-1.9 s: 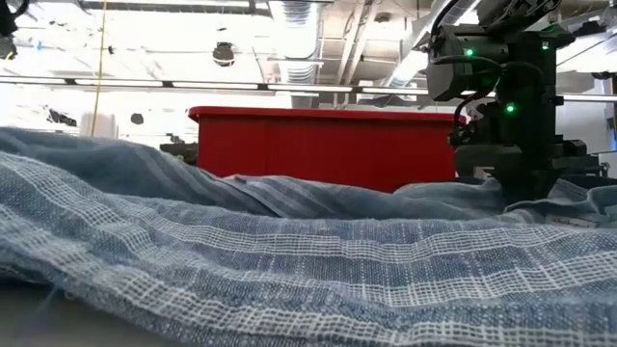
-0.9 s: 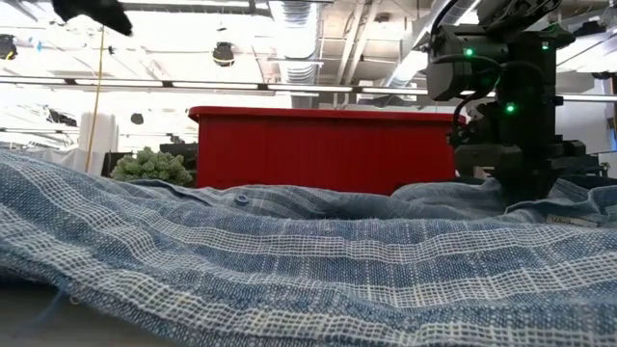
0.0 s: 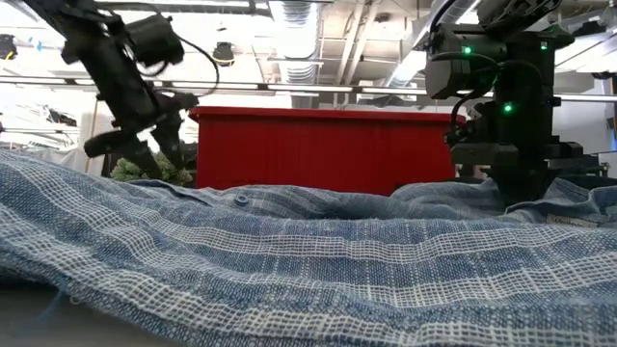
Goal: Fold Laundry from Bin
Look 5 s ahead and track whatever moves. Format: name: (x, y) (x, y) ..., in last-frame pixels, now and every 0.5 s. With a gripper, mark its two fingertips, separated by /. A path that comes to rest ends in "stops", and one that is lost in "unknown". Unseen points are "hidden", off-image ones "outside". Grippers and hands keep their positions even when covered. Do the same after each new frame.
robot's left gripper: (166, 176)/(182, 168) (175, 210)/(193, 203) (181, 218)/(185, 217) (194, 185)/(194, 185) (207, 113)/(207, 113) (225, 77)/(225, 77) (213, 92)/(213, 92) (211, 101)/(213, 102) (184, 29)/(181, 15) outside outside
robot's right gripper: (513, 236)/(514, 235) (509, 236)/(510, 236) (504, 236)/(505, 236) (505, 236)/(505, 236) (505, 236)/(505, 236) (504, 236)/(505, 236) (502, 236)/(503, 236) (489, 217)/(498, 216) (535, 57)/(516, 90) outside outside

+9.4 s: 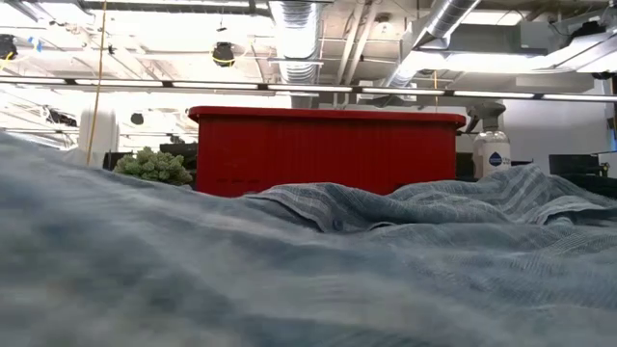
blue striped shirt: (303, 256) (291, 250) (299, 220) (308, 203) (307, 233) (307, 223) (308, 209) stops
robot's left gripper: outside outside outside outside outside outside outside outside (177, 91)/(173, 79) (202, 122)/(207, 108) (208, 156)/(213, 144)
robot's right gripper: outside outside outside outside outside outside outside outside (467, 29)/(475, 37) (479, 136)/(482, 139) (476, 187)/(473, 189)

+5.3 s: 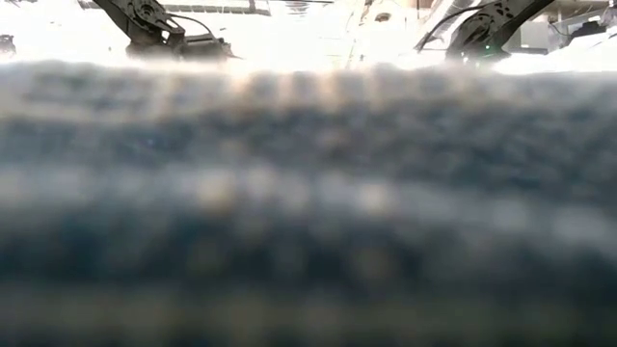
robot's left gripper: (195, 171)/(200, 166) (186, 172)/(197, 171) (172, 179)/(187, 180) (176, 185)/(192, 184) (184, 194)/(192, 193) (188, 193)/(188, 193) (188, 193)/(188, 193) (188, 193)/(188, 193) (189, 193)/(189, 193) (219, 148)/(219, 148) (197, 98)/(197, 98)
robot's right gripper: (479, 195)/(475, 197) (474, 195)/(470, 197) (469, 195)/(466, 196) (468, 195)/(464, 196) (467, 195)/(464, 196) (467, 196)/(467, 196) (463, 181)/(463, 182) (491, 202)/(491, 204) (496, 206)/(496, 206) (484, 184)/(484, 184) (475, 141)/(475, 141)

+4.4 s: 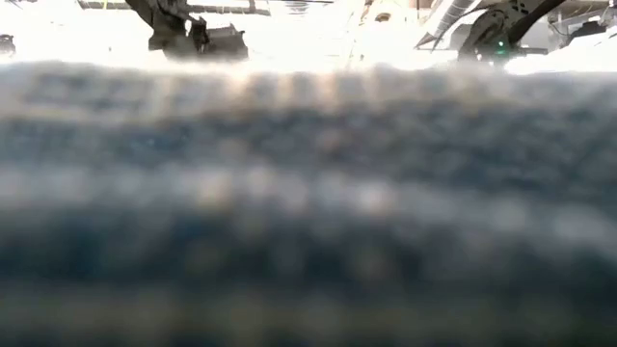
blue striped shirt: (308, 209) (307, 214) (306, 219) (305, 222) (300, 216) (298, 215) (299, 222) (304, 228) stops
robot's left gripper: (214, 161)/(214, 161) (203, 108)/(203, 108) (191, 65)/(191, 65) (172, 40)/(172, 40) outside outside (62, 32)/(62, 32) outside (77, 10)/outside (109, 74)/(101, 53) (107, 142)/(109, 128)
robot's right gripper: (492, 193)/(492, 193) (473, 146)/(473, 146) (487, 130)/(487, 130) (493, 101)/(493, 101) (535, 74)/(535, 74) outside (605, 140)/(605, 139) outside/(615, 139) outside outside/(603, 71) (570, 144)/(578, 136)

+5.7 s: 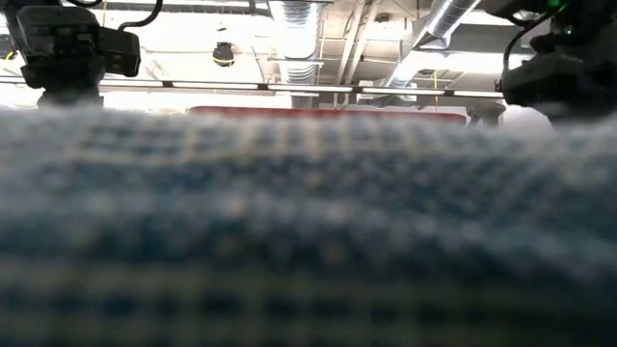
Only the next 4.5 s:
robot's left gripper: (106, 146)/(106, 133) (110, 172)/(112, 165) (71, 232)/(76, 228) stops
robot's right gripper: (576, 179)/(607, 179) (607, 206)/(608, 206) outside (560, 142)/(576, 144) outside/(605, 179) outside outside outside outside outside

